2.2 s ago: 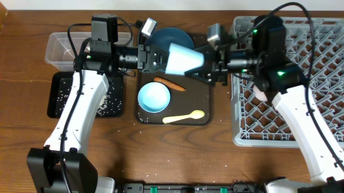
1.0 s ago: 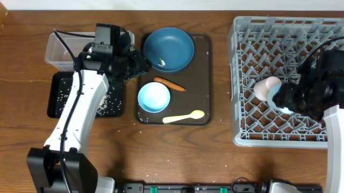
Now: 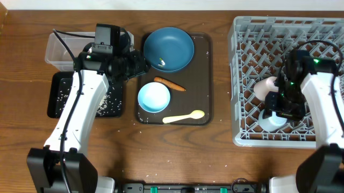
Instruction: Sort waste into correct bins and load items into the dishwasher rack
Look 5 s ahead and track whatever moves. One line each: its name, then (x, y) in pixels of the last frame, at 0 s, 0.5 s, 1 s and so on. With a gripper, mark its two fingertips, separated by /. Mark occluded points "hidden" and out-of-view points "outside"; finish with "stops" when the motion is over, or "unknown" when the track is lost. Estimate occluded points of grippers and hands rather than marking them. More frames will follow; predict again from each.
small light blue bowl: (154, 97) (154, 97) (154, 97) (154, 97) (154, 97) (154, 97) (154, 97) (158, 91) (168, 77) (247, 30) (301, 21)
robot's left gripper: (139, 68)/(149, 64) (139, 68)/(149, 64) (139, 68)/(149, 64) (139, 68)/(149, 64) (139, 70)/(150, 67) (128, 80)/(140, 77) (101, 74)/(115, 68) (96, 76)/(118, 67) stops
robot's right gripper: (265, 118)/(282, 121) (263, 119)/(279, 122) (261, 117)/(281, 121) (265, 110)/(294, 116) (242, 73)/(267, 73) (185, 65)/(201, 64) (165, 87)/(174, 87) (165, 97)/(165, 97) (178, 84)/(178, 84) (270, 28)/(270, 28) (317, 28)/(317, 28)

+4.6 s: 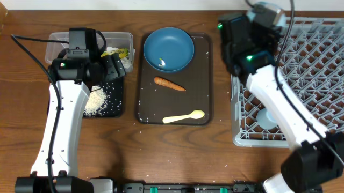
small light blue bowl: (267, 19) (310, 22) (295, 31) (278, 46) (274, 51) stops
dark blue plate: (169, 49) (169, 49) (169, 49) (169, 49) (169, 49) (169, 49) (171, 55) (191, 36) (293, 11) hidden (340, 33)
robot's right gripper: (285, 29)/(285, 29) (319, 31)/(319, 31) (303, 36)/(303, 36) (267, 38)/(285, 35) (235, 25)/(254, 25) (187, 54)/(199, 57) (193, 60)/(193, 60) (223, 34)/(223, 34) outside outside outside

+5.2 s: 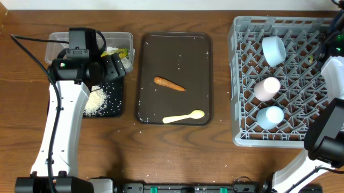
dark blue plate: (340, 33) (338, 34) (319, 46) (316, 46) (304, 52) (307, 59) stops
robot's right gripper: outside outside (312, 29)/(332, 19) (310, 30)/(342, 22) (273, 19)/(307, 15) (236, 30)/(259, 29) (179, 62)/(199, 58) (165, 80)/(181, 73) (184, 108)/(198, 103) (187, 116)/(203, 108) (191, 127)/(202, 118)

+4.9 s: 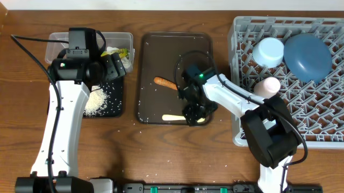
yellow spoon: (184, 118) (175, 115) (174, 115) (172, 114) (172, 113) (171, 109) (174, 104) (179, 96) (192, 76) (248, 68) (284, 87)
robot's right gripper: (190, 125)/(202, 116) (190, 124)/(195, 119) (185, 126)/(193, 117) (179, 118)/(188, 108) (181, 118)/(185, 113) (181, 115)/(183, 112) (182, 114)/(183, 113) (183, 106)/(183, 106) (195, 89)/(195, 89) (257, 80)/(257, 80) (293, 95)/(293, 95)

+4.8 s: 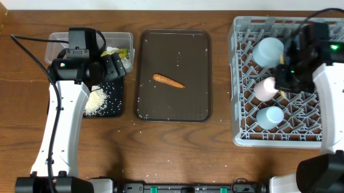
yellow spoon: (282, 78) (287, 101) (288, 115) (288, 118) stops
orange carrot: (168, 81) (168, 81) (168, 81) (168, 81) (168, 81) (169, 82) (170, 83) (172, 82) (172, 83) (168, 86) (162, 87)
robot's left gripper: (94, 76)/(119, 66) (94, 76)/(119, 66) (94, 76)/(119, 66) (94, 76)/(119, 66) (94, 76)/(119, 66) (125, 58)/(147, 47) (151, 70)/(168, 58) (157, 79)/(170, 69) (161, 84)/(173, 74) (165, 88)/(171, 84) (159, 86)/(163, 85)
robot's right gripper: (282, 88)/(282, 88) (294, 110)/(294, 110) (289, 107)/(301, 111) (244, 60)/(262, 60) (199, 66)/(225, 58) (247, 67)/(277, 68) (249, 71)/(279, 72) (249, 72)/(279, 74) stops

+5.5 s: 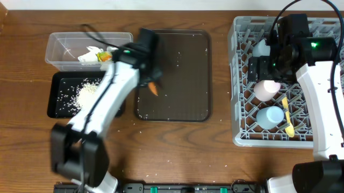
orange carrot: (149, 81) (98, 87) (93, 98) (96, 103) (96, 107) stops
robot's left gripper: (144, 77)/(148, 75) (84, 83)/(87, 79) (88, 101)/(90, 97) (91, 105)/(93, 100) (91, 110)/(94, 100) (82, 106)/(88, 91) (86, 97)/(98, 79) (111, 86)/(132, 79) (100, 85)/(126, 77) stops
robot's right gripper: (249, 75)/(279, 76) (249, 74)/(279, 76) (249, 74)/(279, 76) (249, 76)/(279, 77) (249, 75)/(279, 77) (249, 74)/(279, 76) (248, 72)/(278, 74) (246, 71)/(275, 72) (270, 81)/(309, 82) (286, 102)/(330, 103) (284, 67)/(329, 65)

